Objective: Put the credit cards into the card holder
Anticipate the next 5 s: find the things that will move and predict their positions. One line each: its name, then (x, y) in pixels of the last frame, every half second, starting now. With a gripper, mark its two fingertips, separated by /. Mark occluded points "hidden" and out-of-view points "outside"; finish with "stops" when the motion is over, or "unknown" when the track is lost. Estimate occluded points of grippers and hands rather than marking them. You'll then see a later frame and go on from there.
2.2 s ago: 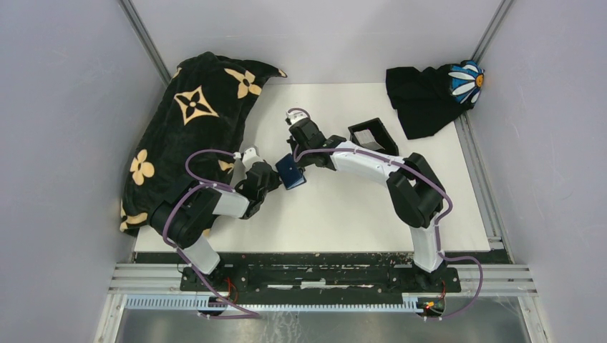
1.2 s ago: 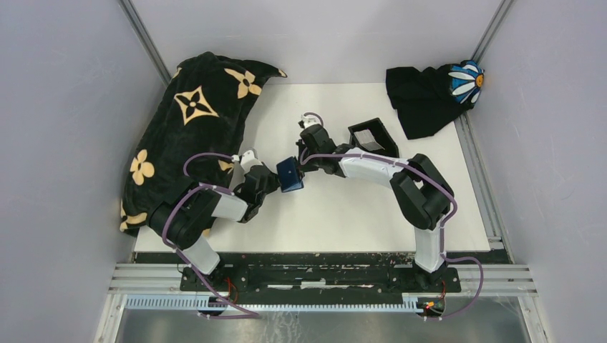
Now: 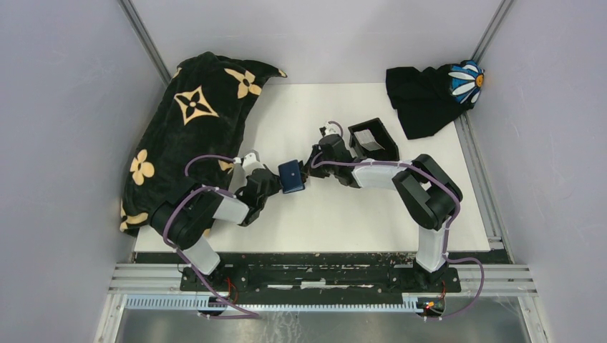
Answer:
blue card holder: (292, 176) (300, 173) (305, 174) (304, 174) (296, 179) (290, 183) (291, 184) (294, 183) (298, 181) (302, 178) (303, 177)
robot's left gripper: (279, 178)/(279, 178) (287, 178)/(287, 178) (299, 176)/(299, 176) (300, 176)/(300, 176) (292, 190)/(293, 189) (274, 197)/(276, 197) (286, 182)/(288, 182) stops

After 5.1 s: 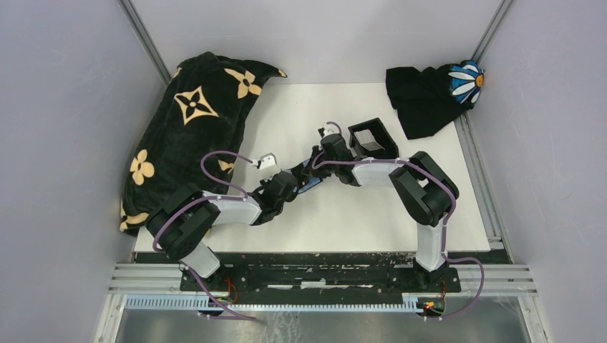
blue card holder: (303, 177) (304, 177) (305, 177) (305, 176) (306, 176) (303, 177) (297, 181) (294, 182) (291, 184) stops
black credit card: (302, 175) (301, 176) (301, 176) (301, 176) (301, 177) (297, 178) (290, 183) (288, 184) stops
robot's left gripper: (286, 185)/(288, 185) (286, 185)/(287, 184) (285, 185)/(287, 184) (285, 185)/(286, 184) (285, 185)/(286, 184) (283, 185)/(285, 185) (270, 188)/(275, 186) (260, 198)/(260, 198) (261, 192)/(261, 192) stops
robot's right gripper: (304, 172)/(304, 172) (304, 173)/(304, 173) (302, 173)/(302, 173) (302, 175)/(302, 175) (303, 178)/(303, 178) (298, 178)/(298, 178) (293, 182)/(293, 182) (293, 182)/(293, 182) (291, 183)/(291, 183) (288, 183)/(288, 183) (281, 186)/(281, 186)

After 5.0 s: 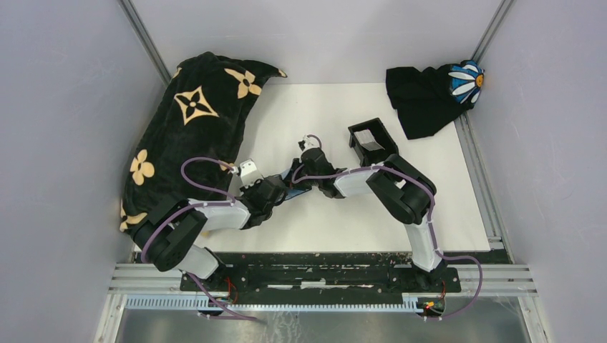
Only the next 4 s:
blue card holder: (290, 186) (292, 189) (296, 191) (300, 191) stops
robot's left gripper: (263, 190)/(263, 190) (265, 189)/(265, 189) (271, 189)/(271, 189) stops
robot's right gripper: (282, 186)/(282, 186) (280, 187)/(286, 186) (288, 189)/(294, 189) (294, 190)/(299, 190) (292, 184)/(296, 183) (303, 188)/(303, 188) (301, 189)/(301, 189) (299, 189)/(299, 189) (297, 183)/(302, 182)

